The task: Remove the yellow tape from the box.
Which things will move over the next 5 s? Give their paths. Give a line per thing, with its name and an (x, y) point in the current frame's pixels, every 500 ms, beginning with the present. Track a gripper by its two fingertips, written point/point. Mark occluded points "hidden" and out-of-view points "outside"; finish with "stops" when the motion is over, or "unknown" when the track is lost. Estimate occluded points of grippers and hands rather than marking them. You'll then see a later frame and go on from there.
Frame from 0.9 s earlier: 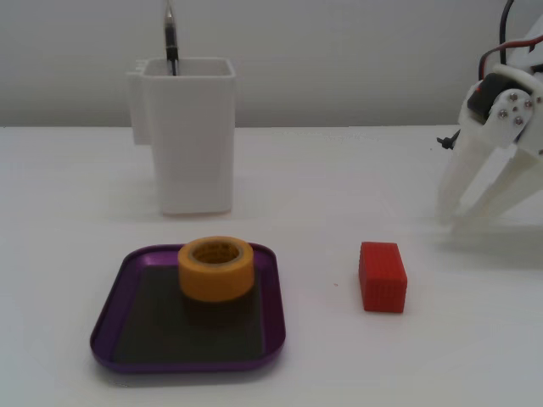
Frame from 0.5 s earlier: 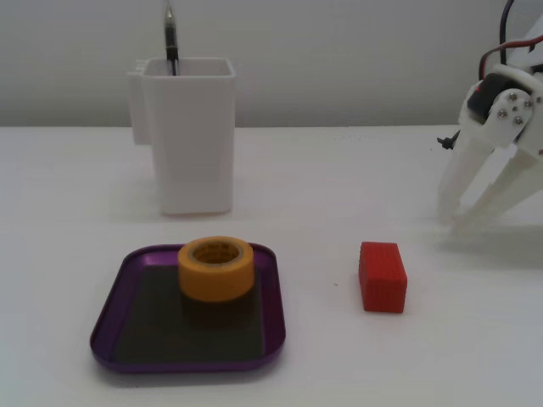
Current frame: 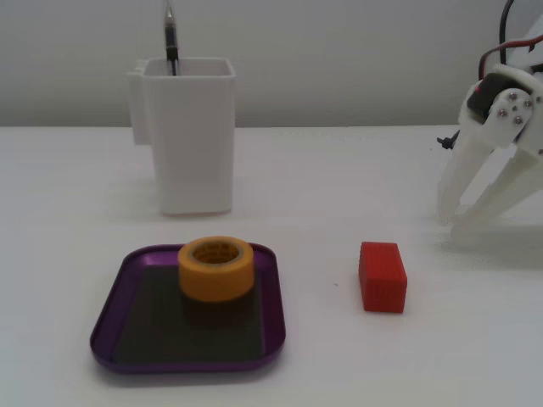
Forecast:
yellow tape roll: (216, 269) (216, 269) (216, 269) (216, 269) (216, 269) (216, 269) (216, 269) (216, 269) (216, 269) (220, 268) (230, 267)
white robot gripper: (443, 224)/(453, 237) (433, 155)/(443, 169) (343, 157)/(392, 172) (267, 184)/(343, 197) (242, 221)/(314, 230) (217, 258)/(284, 262) (209, 253)/(273, 258) (201, 247)/(263, 254) (199, 246)/(261, 254) (209, 268)/(270, 276) (241, 268)/(271, 278)

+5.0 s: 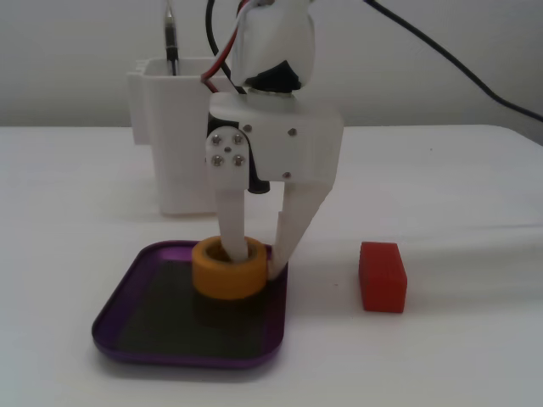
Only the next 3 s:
yellow tape roll: (230, 267) (200, 132) (283, 134) (357, 206) (354, 215) (350, 223) (347, 230)
purple square tray: (197, 303) (181, 309) stops
white robot gripper: (241, 268)/(271, 278) (210, 134)/(245, 154) (293, 134)/(326, 147) (365, 212)/(391, 220) (364, 164)/(400, 193) (362, 116)/(408, 166) (361, 77)/(415, 144)

